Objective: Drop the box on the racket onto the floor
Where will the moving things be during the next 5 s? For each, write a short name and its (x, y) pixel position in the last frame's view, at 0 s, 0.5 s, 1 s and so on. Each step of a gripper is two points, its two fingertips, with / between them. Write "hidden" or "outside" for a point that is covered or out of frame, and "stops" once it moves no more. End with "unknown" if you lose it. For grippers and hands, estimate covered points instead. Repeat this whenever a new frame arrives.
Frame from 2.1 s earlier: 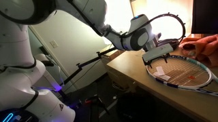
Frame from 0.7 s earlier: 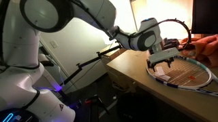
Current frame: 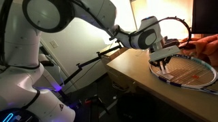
gripper: (165, 68)/(161, 69) (163, 69)/(162, 69) (165, 68)/(162, 69) (170, 67)/(159, 71) (172, 68)/(158, 72) (173, 68)/(159, 72) (174, 68)/(159, 72) (174, 68)/(160, 72) (175, 68)/(162, 73) (176, 69)/(162, 73) (176, 69)/(164, 73)

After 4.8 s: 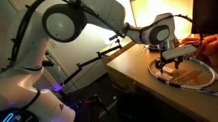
small white box: (166, 69) (167, 69) (169, 69) (168, 68) (160, 62) (152, 60) hidden hidden hidden hidden hidden
gripper: (176, 69)/(163, 73) (176, 69)/(168, 72) (173, 71)/(173, 71) (173, 70)/(173, 70) (165, 62)/(165, 62) (154, 59)/(154, 59) (153, 57)/(153, 57) (155, 55)/(155, 55) (155, 54)/(155, 54) stops

